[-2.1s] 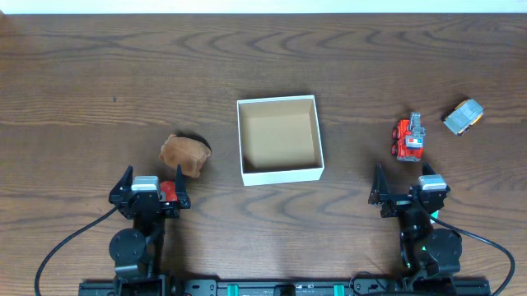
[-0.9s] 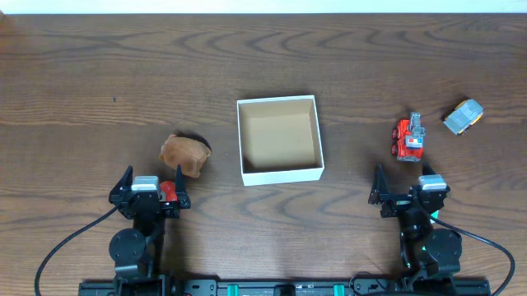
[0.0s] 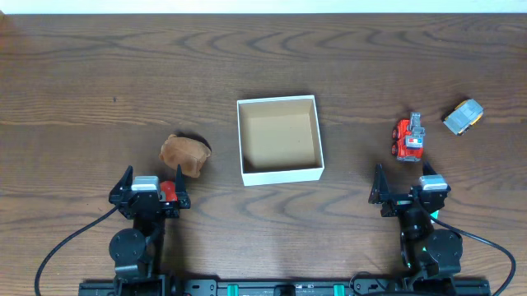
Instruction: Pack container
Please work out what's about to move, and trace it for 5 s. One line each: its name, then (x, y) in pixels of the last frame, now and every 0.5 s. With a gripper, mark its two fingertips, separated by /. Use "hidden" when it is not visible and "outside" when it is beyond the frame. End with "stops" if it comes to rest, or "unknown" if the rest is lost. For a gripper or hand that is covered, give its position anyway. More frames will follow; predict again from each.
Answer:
grey and yellow toy truck: (463, 117) (463, 117) (463, 117) hidden (463, 117) (463, 117) (463, 117) (463, 117) (464, 118) (435, 105) (338, 88)
robot's left gripper: (132, 167)/(178, 167) (132, 167)/(178, 167) (136, 179)/(178, 174) (126, 176)/(172, 168) (133, 175)/(177, 167) stops
robot's right gripper: (379, 165)/(423, 163) (387, 162)/(430, 166) (394, 127)/(442, 132) (419, 82)/(464, 95) (467, 94)/(499, 123) (454, 102)/(483, 128) (452, 108)/(477, 130) (457, 112)/(473, 126) (459, 115)/(471, 125) (446, 88)/(462, 96) (314, 104)/(333, 103)

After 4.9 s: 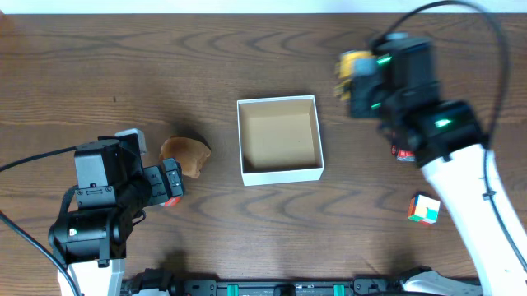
grey and yellow toy truck: (356, 76) (288, 123) (298, 131) (300, 135) (299, 136) (299, 136) (299, 136) (299, 136) stops
robot's right gripper: (342, 89)/(361, 89) (283, 132)/(300, 131) (294, 134)/(310, 134) (292, 136)/(310, 136) (283, 130)/(313, 128) (296, 119)/(300, 119) (299, 134)/(299, 134) (295, 130)/(295, 130) (301, 127)/(301, 127) (308, 129)/(308, 129) (314, 131)/(314, 131)

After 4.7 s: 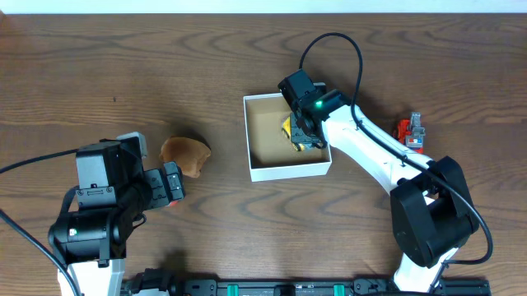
robot's right gripper: (314, 131)/(314, 131) (313, 129)/(313, 129) (293, 130)/(293, 130) (283, 136)/(283, 136) (281, 133)/(281, 133) (292, 121)/(292, 121) (295, 116)/(295, 116) (295, 114)/(298, 113) (279, 108)/(292, 104) (414, 86)/(459, 103) (406, 124)/(446, 136)

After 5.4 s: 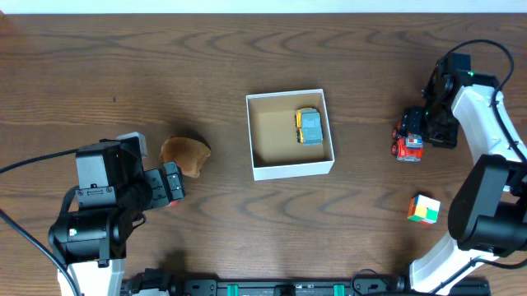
red toy fire truck: (408, 138) (408, 138) (406, 137) (405, 137) (405, 137) (399, 136) (374, 128) (335, 115) hidden (286, 141) (288, 136)
robot's right gripper: (403, 137)/(432, 144) (401, 139)/(429, 146) (396, 137)/(421, 142) (395, 133)/(420, 137) (399, 133)/(417, 136) (394, 133)/(411, 135) (383, 120)/(402, 121) (337, 106)/(357, 104) (280, 130)/(300, 128) (278, 137)/(296, 137) (284, 134)/(302, 134)

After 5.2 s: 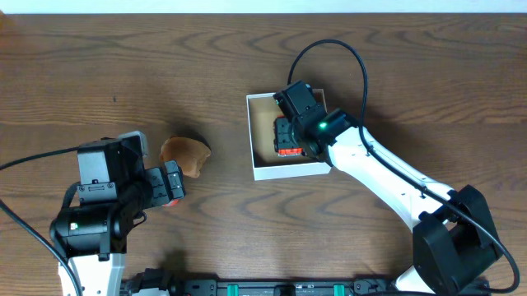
robot's right gripper: (280, 130)/(298, 129) (277, 128)/(294, 126) (275, 129)/(297, 126) (272, 121)/(295, 116) (269, 130)/(271, 128) (261, 140)/(262, 139) (271, 121)/(272, 121) (272, 123)/(278, 120) (258, 117)/(276, 108) (274, 92)/(294, 84) (288, 103)/(288, 103)

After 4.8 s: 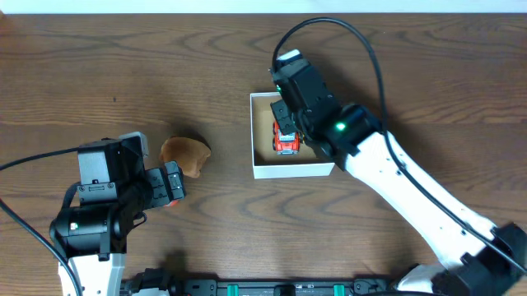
robot's left gripper: (137, 181)/(180, 172) (137, 181)/(180, 172) (137, 182)/(180, 173) (137, 182)/(180, 174) (137, 182)/(180, 174) (135, 186)/(179, 177) (125, 193)/(170, 182) (139, 197)/(180, 187) (147, 198)/(185, 188) (156, 198)/(181, 192) (164, 196)/(173, 194)
robot's right gripper: (290, 97)/(290, 97) (287, 113)/(287, 113) (288, 121)/(288, 121) (287, 123)/(287, 123) (286, 124)/(286, 124) (290, 92)/(328, 81) (398, 88)/(448, 100) (396, 93)/(444, 106) stops

